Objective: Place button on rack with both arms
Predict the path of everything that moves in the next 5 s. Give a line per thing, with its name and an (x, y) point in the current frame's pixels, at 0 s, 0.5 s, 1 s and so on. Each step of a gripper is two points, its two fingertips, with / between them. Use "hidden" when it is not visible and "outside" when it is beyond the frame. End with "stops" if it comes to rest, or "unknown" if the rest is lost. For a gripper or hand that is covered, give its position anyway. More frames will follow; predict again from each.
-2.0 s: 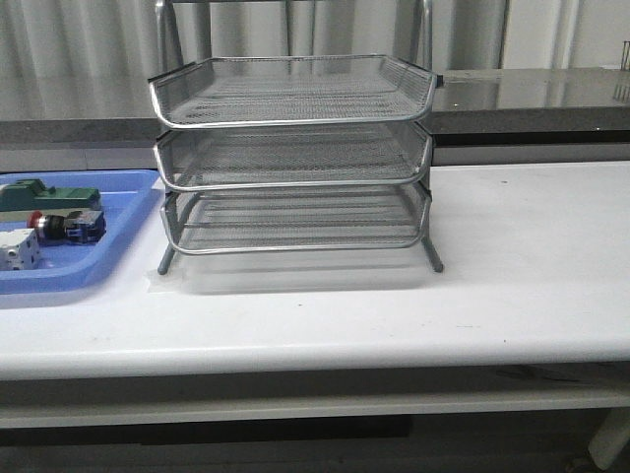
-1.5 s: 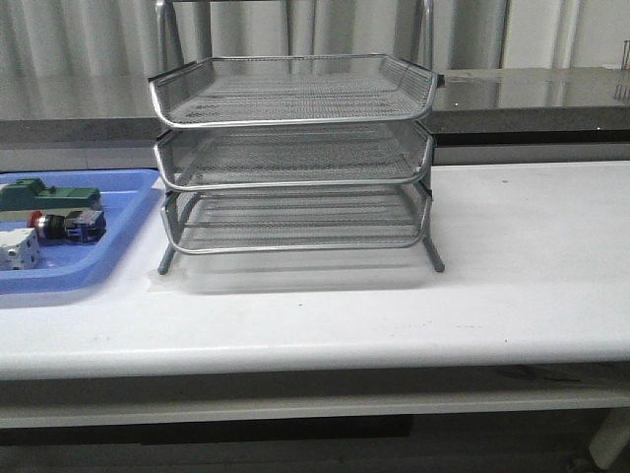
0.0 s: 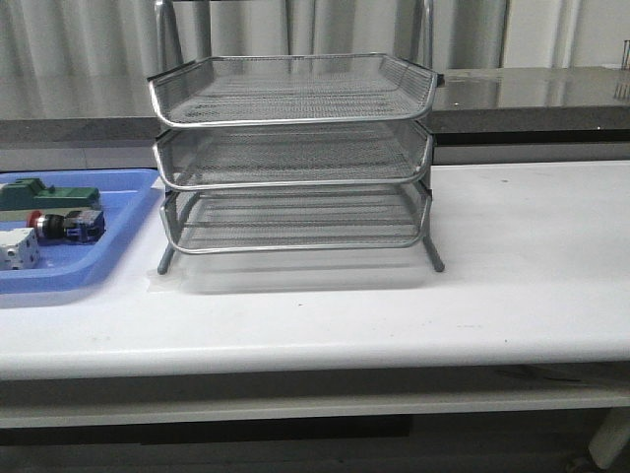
middle silver mesh tray: (293, 155) (293, 155) (293, 155) (293, 155) (293, 155) (293, 155) (293, 155) (293, 157) (292, 159) (291, 163) (289, 178)
robot's right gripper: outside (563, 120)/(604, 152) (476, 158)/(504, 193) (417, 175)/(438, 210) (394, 160)/(413, 193) (388, 156)/(406, 188) (386, 168)/(395, 186) (386, 171)/(393, 185) (386, 179)/(392, 192) (391, 188)/(397, 202) (403, 208)/(411, 224)

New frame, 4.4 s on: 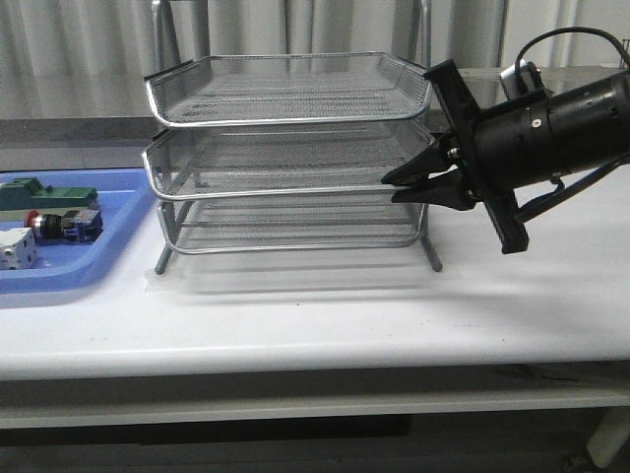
middle silver mesh tray: (291, 161) (289, 175) (287, 189) (285, 198) stops
robot's right gripper: (389, 184)/(395, 197) (401, 203)/(408, 218) (413, 232)/(421, 248) (416, 237)/(434, 268) (413, 239)/(442, 284) (455, 241)/(492, 277) (616, 199)/outside outside outside stops

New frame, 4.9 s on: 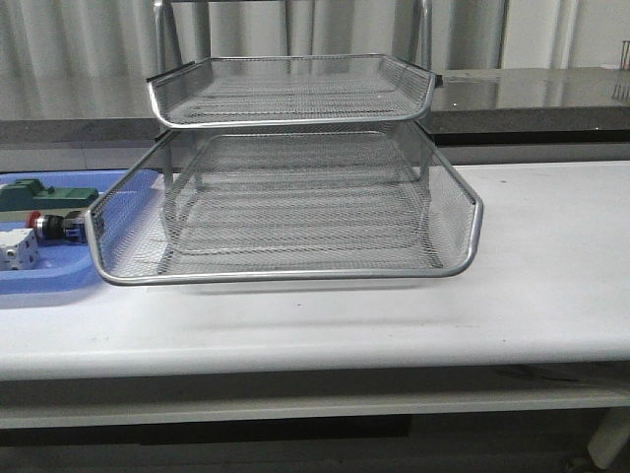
robot's left gripper: outside outside outside outside outside outside outside (10, 107)/(38, 133) (41, 160)/(63, 187) (46, 198)/(64, 226) (55, 217)/(74, 245)

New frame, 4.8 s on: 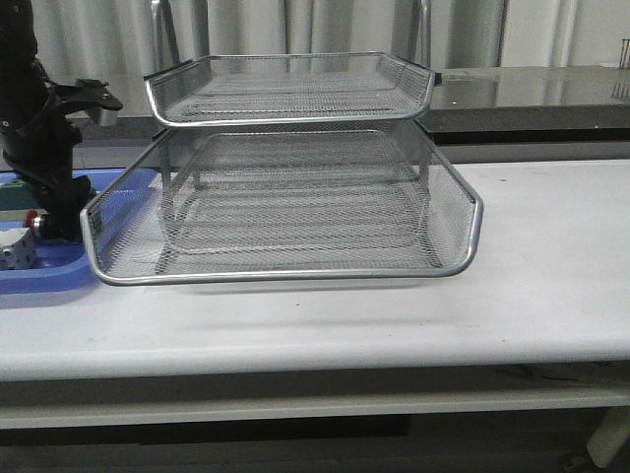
red-capped push button: (67, 226) (67, 226) (64, 209) (60, 192) (54, 152) (25, 38) hidden hidden (269, 108) (267, 170) (266, 191)
robot's left gripper: (52, 203)/(71, 232) (57, 218)/(76, 247) (62, 224)/(77, 245) (61, 224)/(71, 238) (52, 152)/(63, 164) (18, 32)/(34, 43) outside outside (276, 103)/(286, 119) (274, 174)/(282, 192) (273, 170)/(283, 196)

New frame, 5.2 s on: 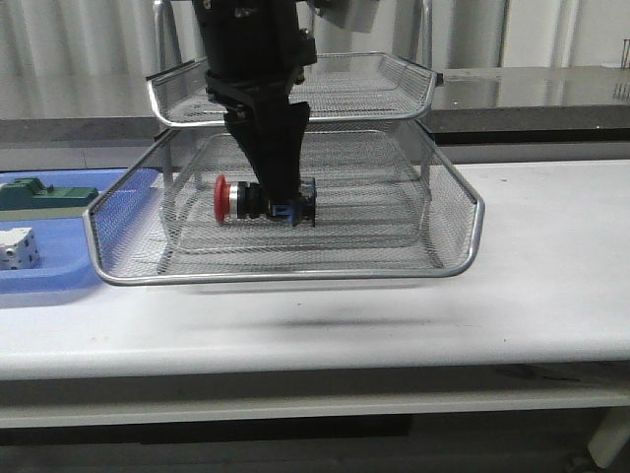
robot's left gripper: (274, 169)/(284, 195) (263, 51)/(287, 69) outside outside outside stops
robot's right gripper: outside outside outside outside outside outside outside outside outside outside (553, 184)/(553, 184)

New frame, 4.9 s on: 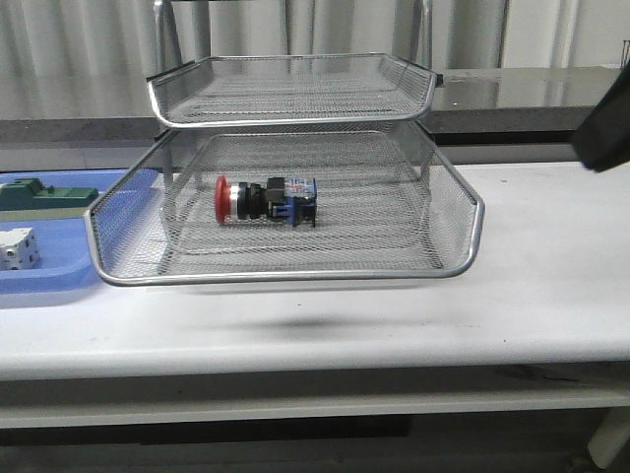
middle silver mesh tray: (286, 202) (286, 202) (289, 200) (291, 188) (292, 171) (293, 158) stops
red-capped push button: (266, 200) (266, 200) (269, 198) (273, 186) (276, 166) (279, 151) stops
robot's right gripper: (592, 152)/(592, 152) (427, 295)/(427, 295) (375, 357)/(375, 357) (321, 296)/(321, 296) (313, 237)/(313, 237) (326, 229)/(326, 229) (350, 179)/(350, 179) (559, 83)/(559, 83) outside outside outside

